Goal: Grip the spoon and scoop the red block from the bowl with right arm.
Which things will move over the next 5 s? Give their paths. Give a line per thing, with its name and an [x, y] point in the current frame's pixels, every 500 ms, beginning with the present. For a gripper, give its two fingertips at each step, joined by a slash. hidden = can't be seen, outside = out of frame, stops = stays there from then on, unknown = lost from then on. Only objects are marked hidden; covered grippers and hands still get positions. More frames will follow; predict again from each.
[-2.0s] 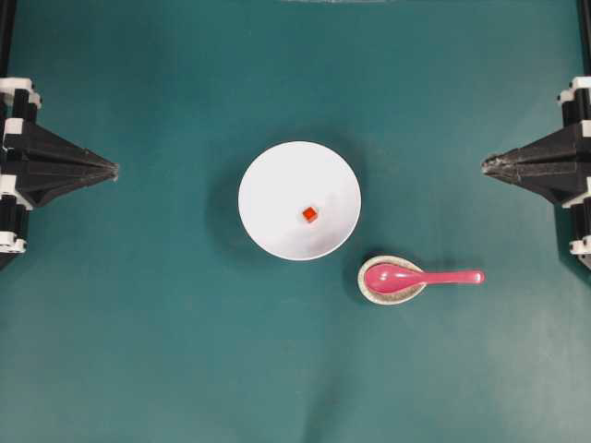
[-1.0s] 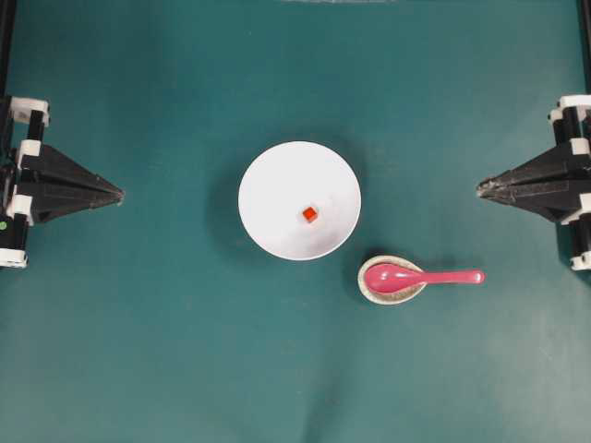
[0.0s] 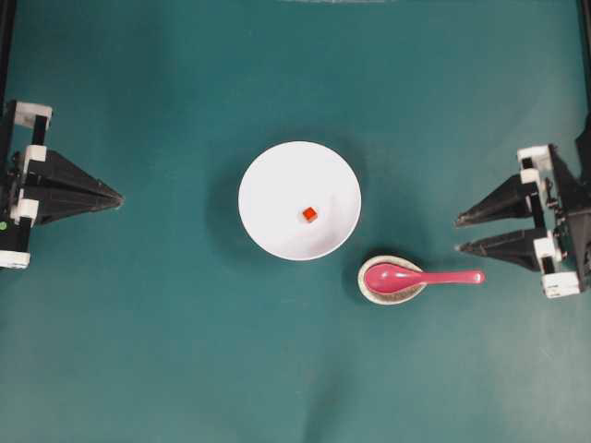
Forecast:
pink spoon: [421, 278] [421, 278] [421, 278] [421, 278] [421, 278] [421, 278] [421, 278] [420, 279] [420, 280] [422, 278] [424, 266]
robot's right gripper: [459, 259]/[452, 209] [451, 277]/[444, 228] [445, 294]/[440, 245] [453, 295]/[450, 248] [450, 297]/[447, 251] [450, 295]/[447, 249] [446, 295]/[444, 249] [446, 294]/[444, 252] [446, 291]/[444, 258] [450, 291]/[447, 257] [455, 280]/[452, 247]

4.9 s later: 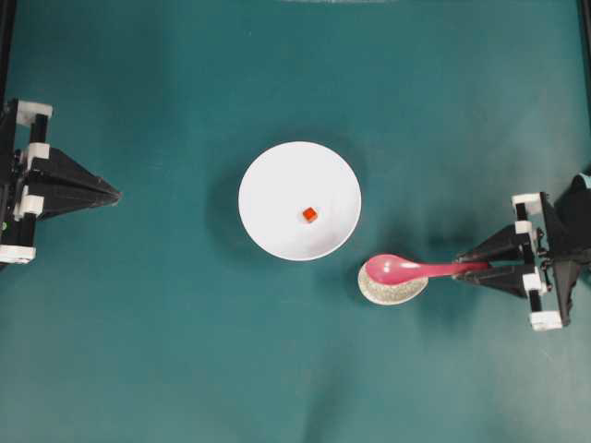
pink spoon: [424, 269] [423, 243] [422, 205] [407, 184] [370, 182] [360, 183] [357, 183] [346, 191] [344, 207] [332, 208] [311, 200]
red block: [310, 214] [310, 214] [310, 214] [310, 214] [310, 214] [310, 214] [310, 214] [310, 214] [310, 214] [304, 210] [282, 199]
robot's left gripper: [131, 192]/[130, 201] [131, 192]/[130, 201] [131, 189]/[130, 197] [131, 183]/[130, 191] stops
robot's right gripper: [454, 281]/[451, 249] [454, 259]/[452, 224] [458, 223]/[457, 188] [445, 196]/[445, 161] [400, 187]/[401, 153] [380, 188]/[383, 157] [375, 186]/[379, 155] [355, 185]/[360, 154] [353, 207]/[356, 176] [338, 206]/[342, 176] [317, 199]/[322, 169]

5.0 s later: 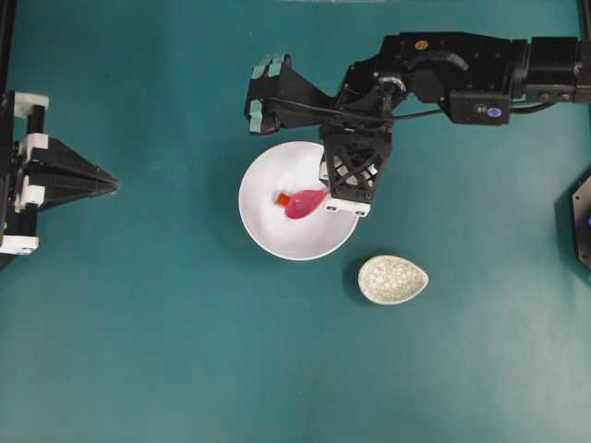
pink spoon: [311, 200] [297, 191] [286, 187] [283, 191] [284, 193] [289, 192] [295, 191] [301, 188] [308, 185] [315, 182] [318, 175]
red block: [283, 199] [265, 192] [254, 188] [251, 192] [252, 194] [258, 193] [264, 191] [269, 188] [273, 185] [278, 181] [278, 173]
white bowl: [299, 200] [296, 199] [291, 195] [289, 192] [290, 190] [294, 191] [298, 191] stops
robot's right gripper: [318, 199]/[322, 170] [304, 190]/[310, 160] [293, 187]/[300, 158] [290, 191]/[297, 161] [291, 193]/[298, 164] [301, 199]/[309, 170] [308, 199]/[316, 170] [325, 205]/[332, 175] [339, 204]/[345, 173] [341, 197]/[347, 165] [347, 191]/[352, 158]

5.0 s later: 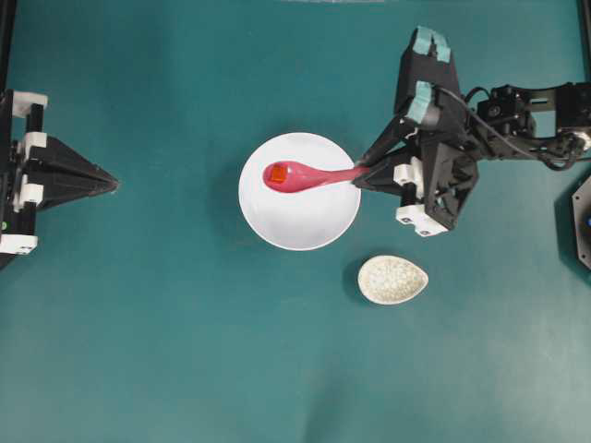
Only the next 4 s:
pink spoon: [318, 175] [320, 172] [320, 170] [321, 168] [322, 165] [329, 164] stops
red block: [278, 174] [278, 169] [274, 168] [274, 165] [275, 163] [286, 163] [292, 163] stops
robot's right gripper: [346, 191]/[352, 159] [351, 187]/[356, 154] [349, 186]/[354, 152] [351, 184]/[355, 149] [353, 182]/[357, 147] [359, 181]/[363, 146] [364, 181]/[368, 146] stops

